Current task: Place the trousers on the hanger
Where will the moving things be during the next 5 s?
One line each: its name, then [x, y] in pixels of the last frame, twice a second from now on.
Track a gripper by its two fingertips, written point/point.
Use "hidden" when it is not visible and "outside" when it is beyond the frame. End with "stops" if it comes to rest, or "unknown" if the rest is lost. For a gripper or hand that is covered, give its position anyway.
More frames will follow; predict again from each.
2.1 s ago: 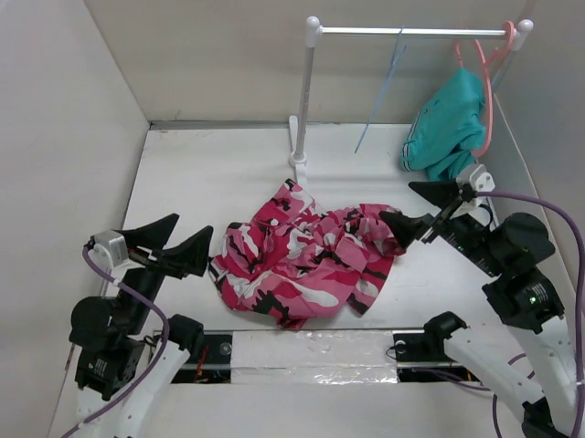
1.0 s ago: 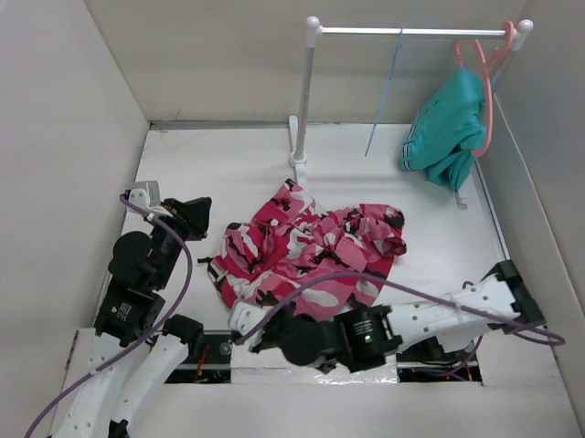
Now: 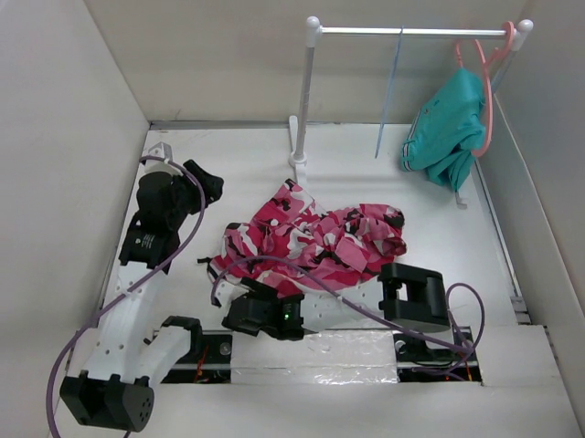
pink camouflage trousers: [304, 256] [306, 255] [330, 249] [342, 257] [342, 256] [343, 256] [312, 258] [270, 261] [253, 270] [319, 224] [318, 222]
robot's left gripper: [204, 188]/[221, 179] [208, 191]/[225, 183] [226, 192]/[241, 185] [271, 240]/[288, 236] [267, 253]/[285, 249] [279, 238]/[287, 236] [279, 229]/[281, 228] [174, 144]/[176, 142] [124, 106]/[126, 103] [239, 176]/[255, 170] [280, 257]/[298, 257]
robot's right gripper: [245, 313]/[256, 289] [256, 276]/[256, 276] [395, 213]/[395, 213] [406, 229]/[434, 233] [352, 265]/[372, 250] [363, 255]/[387, 248] [372, 252]/[373, 252] [297, 254]/[297, 254] [316, 249]/[316, 249] [394, 208]/[394, 208] [397, 203]/[397, 203]

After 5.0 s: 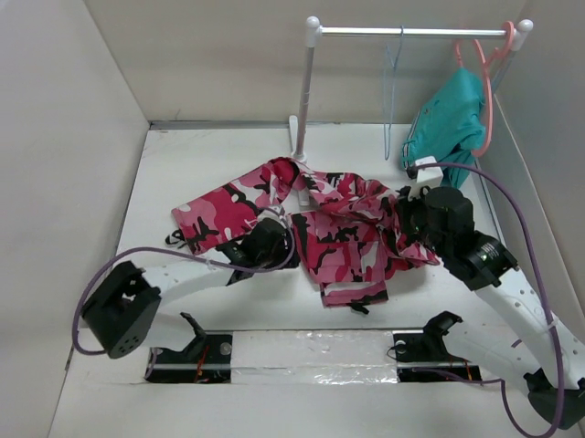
pink camouflage trousers: [318, 222] [319, 220] [295, 222] [318, 231] [330, 230] [322, 222] [325, 236] [333, 238] stops
robot's left gripper: [280, 258]/[298, 257] [305, 251]/[308, 251] [199, 168]/[202, 167] [252, 230]/[255, 230] [281, 230]/[283, 230] [243, 200]/[246, 200] [251, 208]/[254, 207] [271, 245]/[289, 243] [226, 206]/[239, 198] [189, 225]/[197, 215] [178, 225]/[188, 214]
robot's right gripper: [397, 203]/[397, 203] [395, 204]/[395, 204] [399, 209]/[399, 209] [431, 209]/[431, 209] [432, 191]/[432, 191] [442, 205]/[442, 205] [446, 204]/[446, 204] [430, 186]/[456, 190] [339, 253]/[340, 251] [262, 263]/[269, 248] [261, 265]/[269, 246]

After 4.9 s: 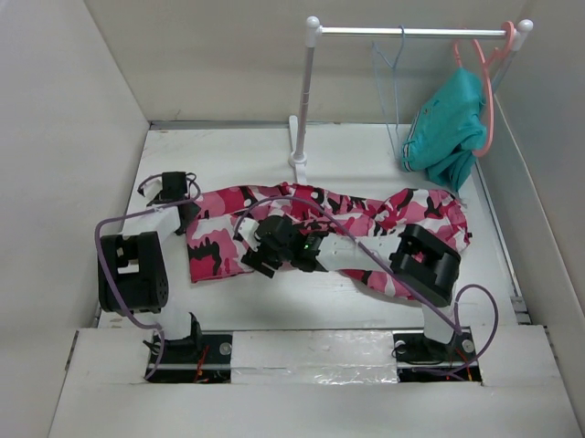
robot's left gripper: [181, 226]/[190, 215] [181, 220]/[190, 211] [189, 196]/[191, 195] [179, 157]/[181, 155] [174, 179]/[185, 169] [156, 150]/[162, 147] [174, 165]/[179, 162] [182, 163]/[188, 160] [244, 178]/[250, 175] [262, 251]/[269, 249] [253, 285]/[265, 281]
robot's right gripper: [258, 264]/[267, 244] [274, 269]/[274, 269] [280, 301]/[280, 301] [285, 294]/[285, 294] [269, 285]/[276, 273] [211, 306]/[216, 290] [194, 308]/[198, 293] [222, 262]/[222, 262] [303, 259]/[307, 257] [299, 252]/[321, 239] [326, 229]/[340, 221]

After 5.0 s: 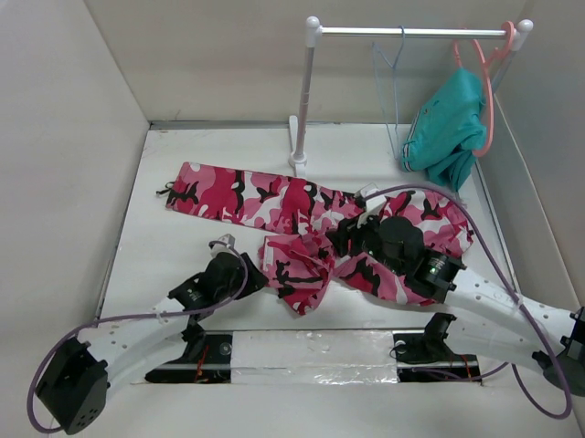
pink camouflage trousers: [338, 235] [336, 235] [332, 233] [315, 233] [311, 233] [310, 233] [310, 233] [304, 245] [302, 248] stops
robot's left gripper: [254, 284]/[266, 280] [256, 266]/[259, 265] [180, 178]/[182, 176] [127, 201]/[131, 199] [122, 215]/[136, 205] [181, 179]/[190, 174] [191, 183]/[204, 176] [182, 181]/[198, 172] [172, 180]/[186, 171] [169, 185]/[176, 181] [143, 184]/[145, 182]
robot's right gripper: [326, 230]/[340, 222] [328, 238]/[344, 228] [334, 243]/[352, 229] [334, 247]/[351, 232] [338, 245]/[356, 230] [281, 273]/[284, 267] [238, 291]/[245, 277] [237, 326]/[242, 315] [289, 272]/[290, 270] [341, 263]/[356, 255] [401, 231]/[401, 231]

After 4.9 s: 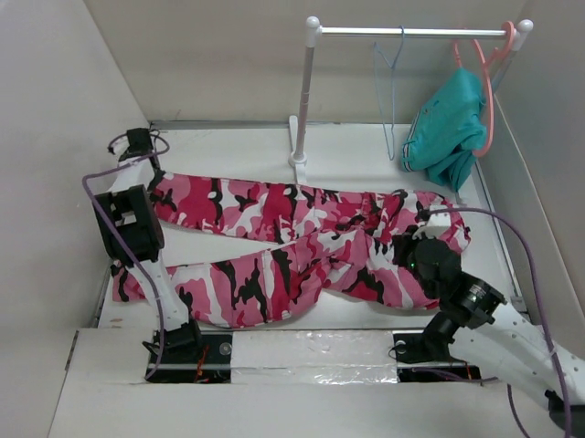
robot's left gripper: [152, 188]/[154, 186] [138, 170]/[147, 157] [316, 188]/[329, 187] [375, 274]/[391, 288] [394, 304]/[396, 305] [405, 318]/[415, 332] [290, 234]/[304, 232] [261, 248]/[279, 244] [229, 228]/[237, 224] [171, 203]/[180, 199] [180, 186]/[194, 183]
robot's right gripper: [393, 235]/[393, 235] [439, 219]/[455, 226] [450, 216]/[469, 232] [449, 217]/[454, 222] [473, 193]/[475, 194] [455, 185]/[477, 198] [370, 245]/[370, 245] [334, 283]/[353, 271] [320, 279]/[321, 278] [220, 289]/[232, 271] [184, 314]/[191, 294]

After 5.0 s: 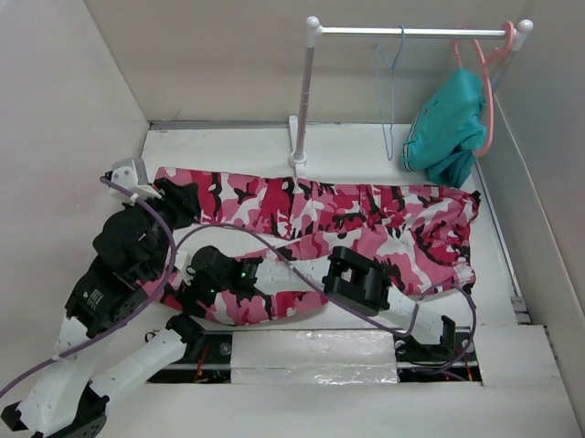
pink camouflage trousers: [303, 244] [308, 241] [320, 235] [326, 236] [329, 239] [329, 239] [329, 239] [325, 236] stops
robot's left gripper: [180, 186]/[194, 183] [175, 191]/[189, 187] [193, 193]/[207, 190] [210, 193]/[222, 189] [243, 207]/[254, 205] [241, 231]/[249, 229] [212, 198]/[218, 196] [206, 202]/[214, 200] [220, 229]/[226, 226] [208, 253]/[212, 247] [203, 270]/[212, 256]
robot's right gripper: [184, 314]/[191, 294] [201, 276]/[201, 276] [207, 244]/[207, 244] [243, 265]/[243, 265] [314, 271]/[315, 271] [286, 276]/[291, 271] [250, 323]/[258, 306] [196, 265]/[198, 263] [231, 226]/[236, 222] [305, 243]/[307, 242] [338, 254]/[342, 250]

